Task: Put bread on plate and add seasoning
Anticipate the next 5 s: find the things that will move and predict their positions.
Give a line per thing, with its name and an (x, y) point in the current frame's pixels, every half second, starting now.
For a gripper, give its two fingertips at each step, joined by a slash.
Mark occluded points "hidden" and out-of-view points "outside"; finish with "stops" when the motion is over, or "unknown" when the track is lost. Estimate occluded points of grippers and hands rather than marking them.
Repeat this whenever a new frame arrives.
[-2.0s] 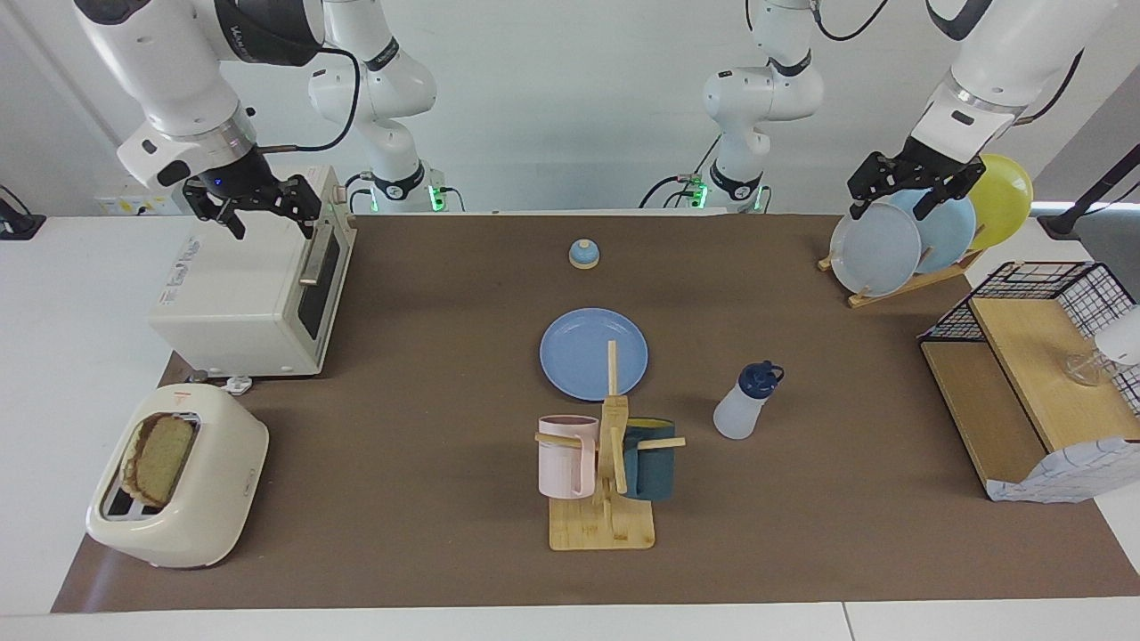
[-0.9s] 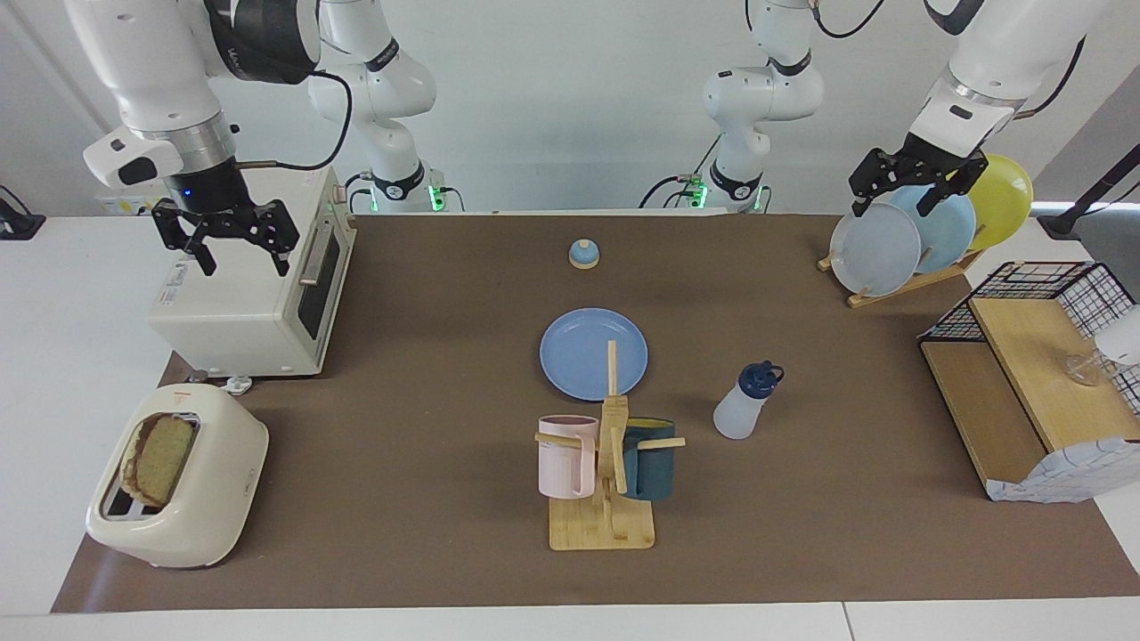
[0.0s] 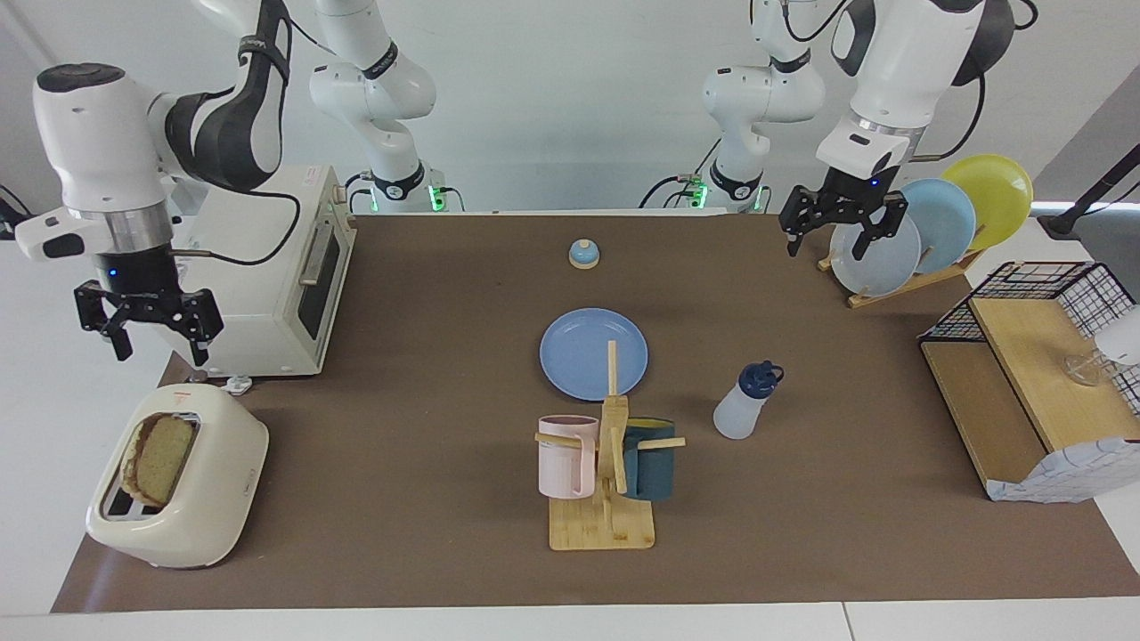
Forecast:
slice of bread: (160, 463) (160, 463) (160, 463) (154, 462) (199, 424) (331, 368) (498, 335) (585, 344) (608, 342) (622, 343) (622, 345)
robot's left gripper: (785, 258)/(845, 261) (726, 292)/(780, 296) (718, 310)/(770, 315) (707, 344)/(756, 349) (704, 358)/(752, 364) (711, 380)/(760, 384) (724, 393)/(772, 396) (727, 412)/(777, 413) (721, 421)/(771, 421) (723, 424)/(765, 425) (734, 428)/(759, 428)
robot's right gripper: (123, 367)/(195, 372) (107, 424)/(184, 427) (113, 446)/(178, 448) (129, 447)/(139, 447) (150, 407)/(158, 407) (324, 343)/(331, 343) (493, 317)/(498, 317) (580, 326)/(584, 325) (611, 322)/(615, 321) (619, 327)/(623, 326) (612, 331)/(616, 330)

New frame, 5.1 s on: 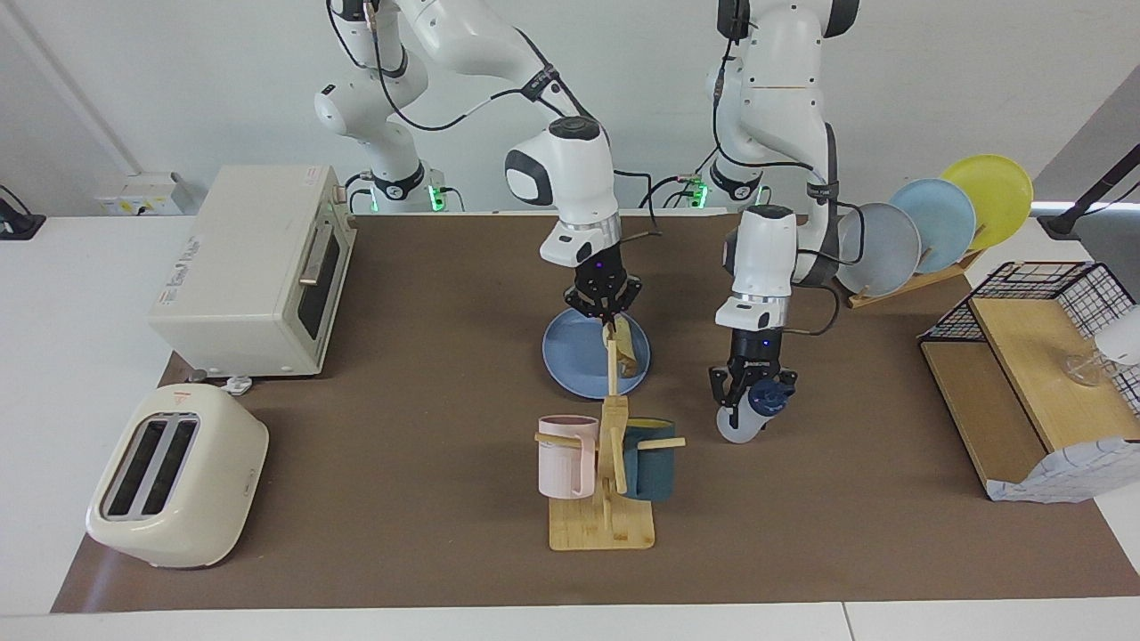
slice of bread: (620, 345) (611, 349) (607, 349) (601, 353) stops
squeeze bottle with blue cap: (752, 411) (767, 417) (794, 429) (802, 429) (786, 408) (759, 359) (758, 317) (732, 292) (705, 277) stops
robot's left gripper: (738, 429)/(762, 429) (762, 436)/(785, 436) (780, 448)/(804, 446) (787, 449)/(814, 449) (766, 426)/(793, 431) (738, 367)/(762, 378) (745, 321)/(765, 337) (723, 290)/(736, 310) (688, 279)/(699, 299) stops
robot's right gripper: (608, 333)/(612, 332) (588, 340)/(592, 340) (582, 338)/(593, 338) (549, 338)/(597, 339) (539, 335)/(591, 335) (569, 303)/(625, 300) (591, 271)/(649, 264) (624, 265)/(685, 251) (671, 255)/(717, 241) (667, 262)/(704, 252) (662, 253)/(691, 247)

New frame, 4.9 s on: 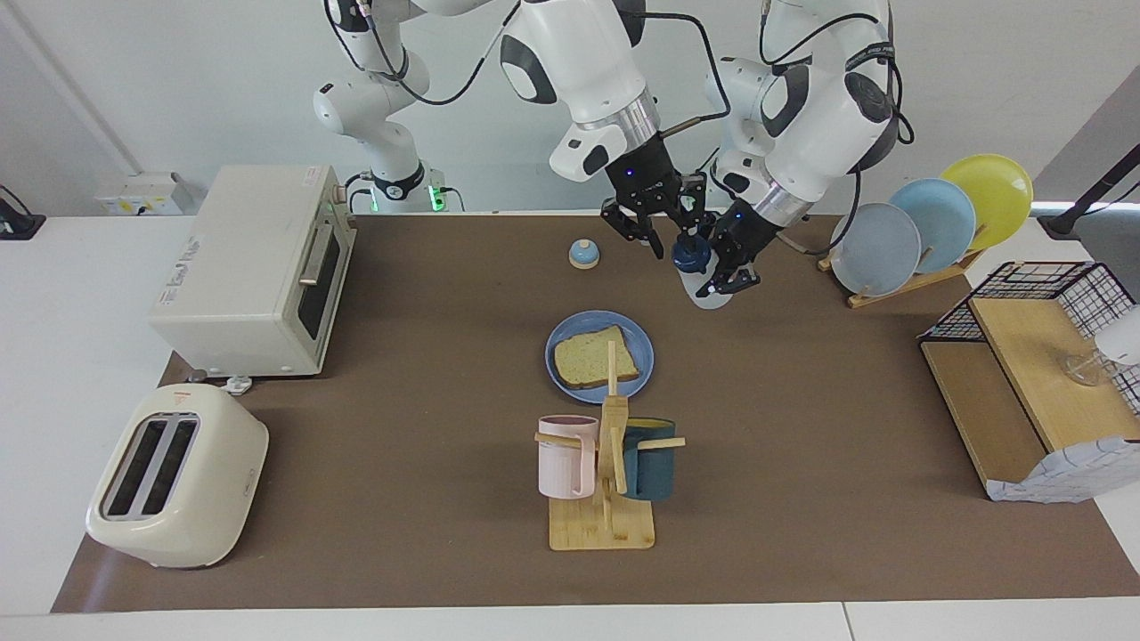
robot's right gripper: (662, 255)/(693, 248) (661, 249)/(690, 243) (669, 243)/(696, 237) stops

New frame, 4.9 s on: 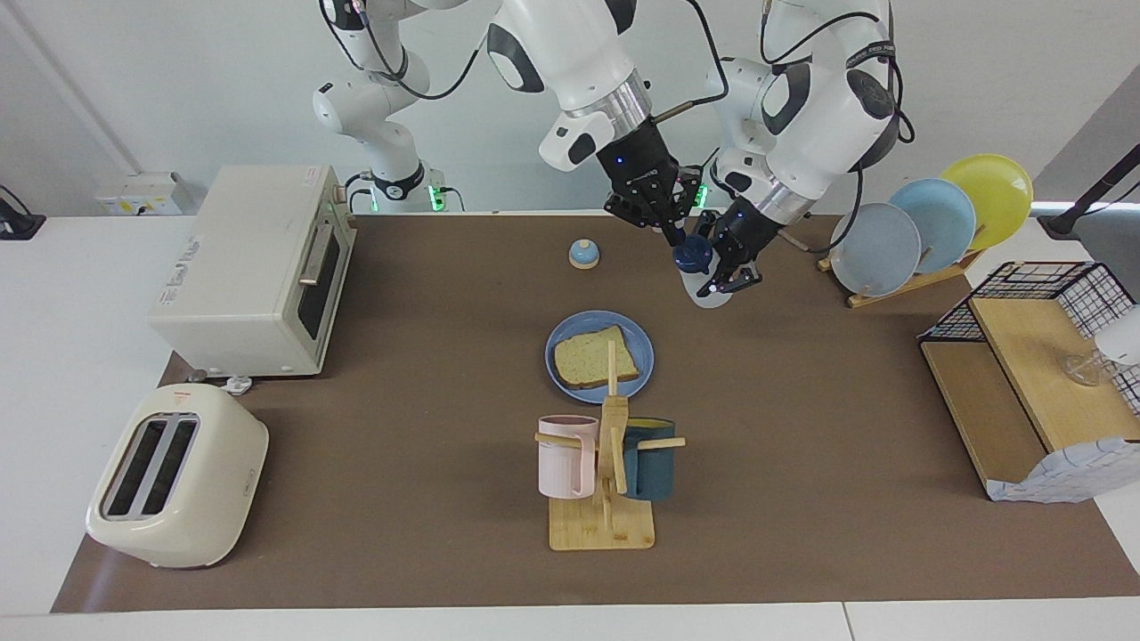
squeeze bottle with blue cap: (702, 272) (702, 272) (706, 274) (709, 276) (699, 275) (683, 275) (665, 276) (647, 277) (639, 289) (640, 302) (645, 308)
robot's left gripper: (691, 276)/(703, 295) (691, 275)/(702, 294) (691, 276)/(703, 295) (706, 283)/(717, 301) (692, 279)/(700, 296) (689, 286)/(694, 301) (673, 283)/(675, 297) (676, 277)/(674, 289) (656, 300)/(651, 313) (662, 306)/(655, 319) (672, 318)/(664, 332)
robot's right gripper: (678, 243)/(682, 242) (667, 249)/(687, 244) (567, 282)/(630, 272) (402, 262)/(464, 267) (285, 241)/(348, 245) (249, 229)/(311, 233) (251, 232)/(313, 234) (230, 232)/(293, 235) (238, 233)/(301, 235) (226, 239)/(289, 240) (227, 240)/(291, 240)

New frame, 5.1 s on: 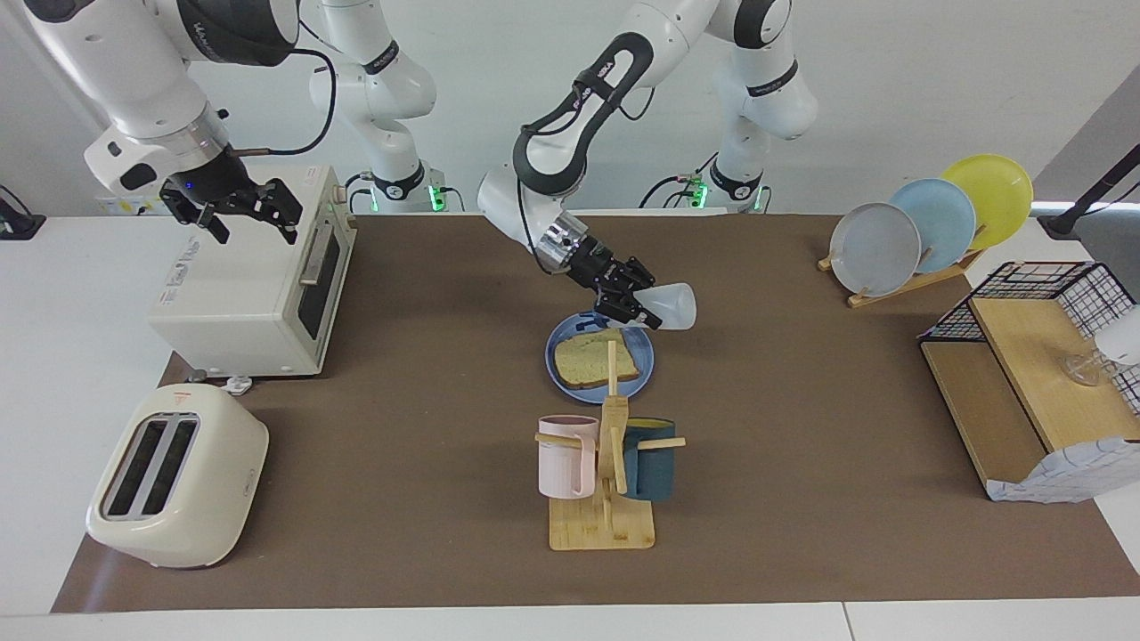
squeeze bottle with blue cap: (647, 310) (706, 341) (719, 354) (677, 332) (664, 308) (705, 333) (686, 332) (662, 319) (641, 303) (716, 345) (720, 341)
robot's left gripper: (677, 318)/(670, 332) (730, 342)/(725, 358) (747, 358)/(742, 374) (678, 318)/(669, 331) (680, 307)/(672, 321) (750, 343)/(746, 359) (740, 348)/(735, 363) (655, 306)/(645, 318) (686, 318)/(679, 332) (741, 348)/(738, 363) (743, 341)/(744, 355)

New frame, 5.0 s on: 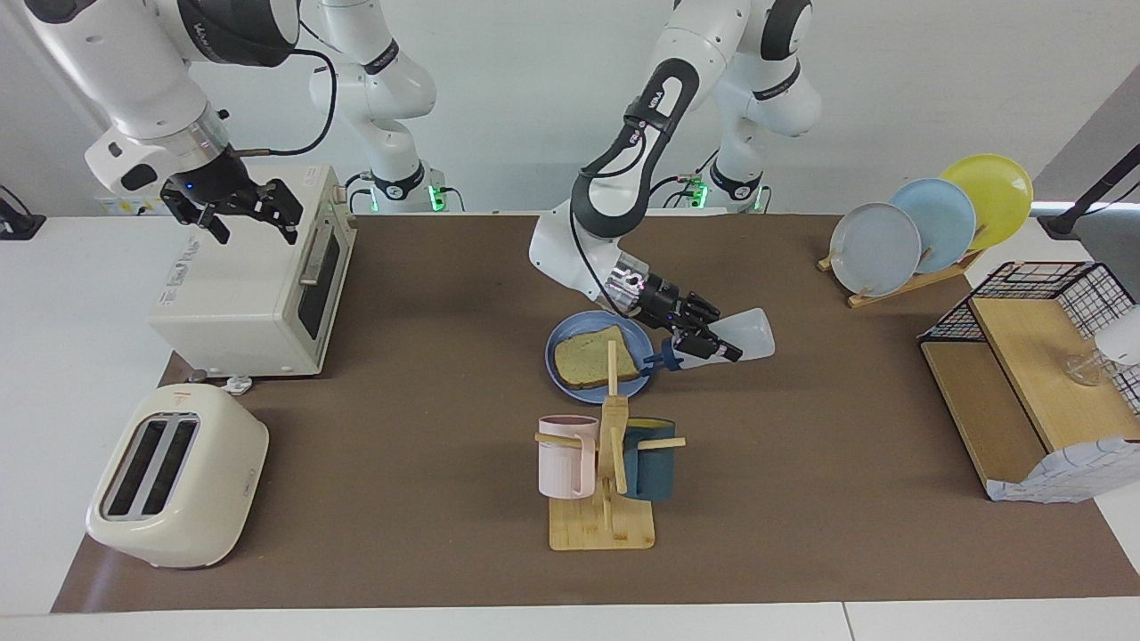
squeeze bottle with blue cap: (720, 342) (741, 311) (762, 299) (795, 306) (804, 321) (803, 344) (795, 355) (789, 373) (778, 384) (767, 394) (761, 401)
robot's left gripper: (743, 341)/(744, 355) (761, 315)/(770, 327) (768, 303)/(786, 313) (796, 315)/(822, 325) (794, 344)/(823, 352) (790, 358)/(819, 362) (781, 371)/(808, 374) (772, 393)/(798, 396) (761, 406)/(786, 409) (752, 415)/(775, 418) (747, 419)/(768, 422)

